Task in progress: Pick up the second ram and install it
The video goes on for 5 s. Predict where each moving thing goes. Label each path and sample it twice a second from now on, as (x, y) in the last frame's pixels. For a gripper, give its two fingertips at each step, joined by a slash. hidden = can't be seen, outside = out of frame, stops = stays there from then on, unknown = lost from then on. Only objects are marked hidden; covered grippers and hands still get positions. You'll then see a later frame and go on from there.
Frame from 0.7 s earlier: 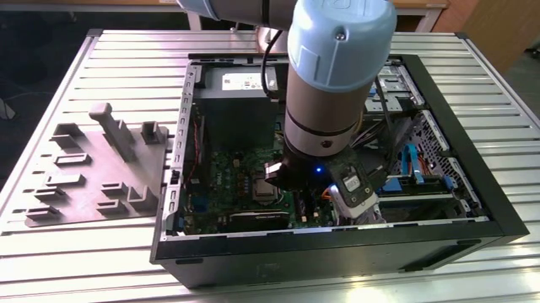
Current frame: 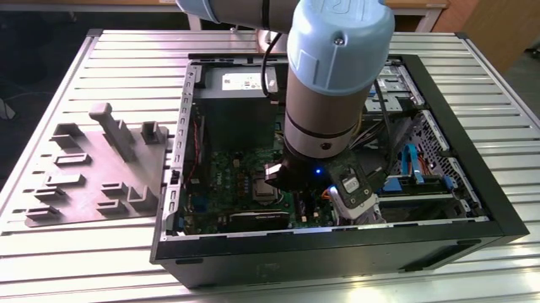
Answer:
gripper: (304, 197)/(304, 197) (304, 197)/(304, 197) (304, 198)/(304, 198) (304, 198)/(304, 198) (304, 199)/(304, 199) (304, 197)/(304, 197) (306, 193)/(306, 193) (306, 192)/(306, 192) (305, 188)/(305, 188) (304, 180)/(304, 180) (303, 176)/(303, 176)

